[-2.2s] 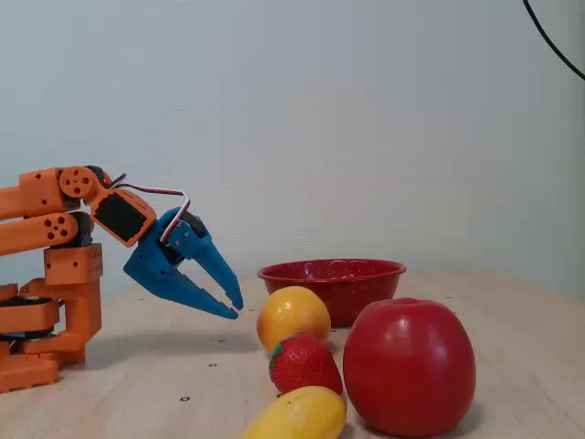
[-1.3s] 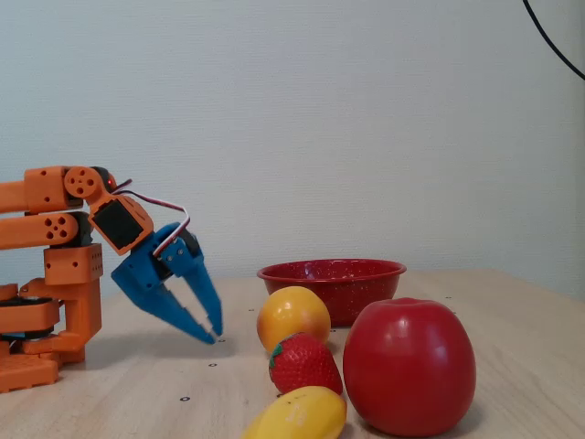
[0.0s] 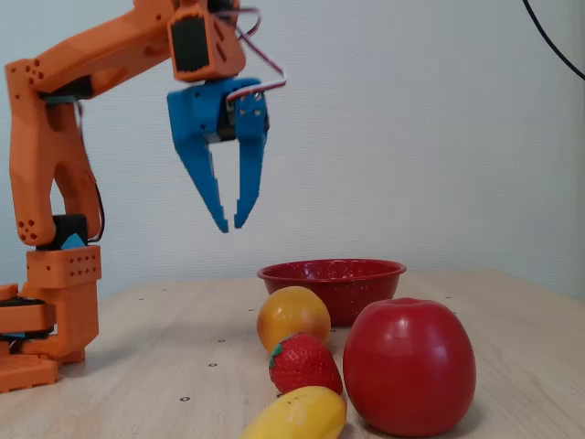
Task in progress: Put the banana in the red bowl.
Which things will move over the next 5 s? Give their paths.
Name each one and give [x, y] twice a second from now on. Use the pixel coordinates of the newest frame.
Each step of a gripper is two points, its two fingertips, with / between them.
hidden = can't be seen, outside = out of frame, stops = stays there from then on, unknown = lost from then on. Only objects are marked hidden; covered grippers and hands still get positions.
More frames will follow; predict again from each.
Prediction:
yellow banana: [291, 432] [291, 432] [291, 432] [291, 432] [291, 432] [291, 432] [291, 432] [288, 432] [267, 434] [242, 436] [255, 402]
blue two-finger gripper: [226, 231]/[238, 228] [249, 259]/[270, 252] [228, 335]/[305, 319] [208, 408]/[370, 369] [205, 437]/[421, 378] [191, 437]/[415, 425] [185, 437]/[411, 430] [165, 437]/[369, 437] [166, 437]/[314, 437] [164, 437]/[282, 437] [169, 433]/[290, 413]

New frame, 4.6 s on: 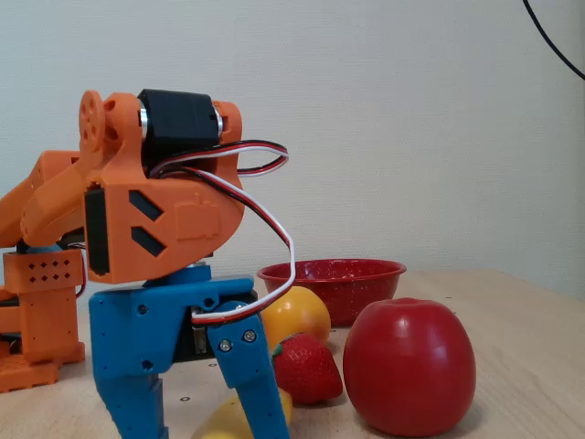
yellow banana: [242, 436] [259, 393] [224, 232] [264, 189] [305, 145] [317, 186] [311, 242] [296, 267] stops
blue two-finger gripper: [164, 437]/[282, 437] [171, 432]/[292, 407] [167, 277]/[258, 262] [221, 231]/[284, 204] [274, 185]/[311, 146] [295, 222]/[321, 186] [298, 258]/[322, 226] [298, 242]/[313, 223] [295, 202]/[301, 194] [271, 232]/[277, 223] [262, 281]/[266, 271]

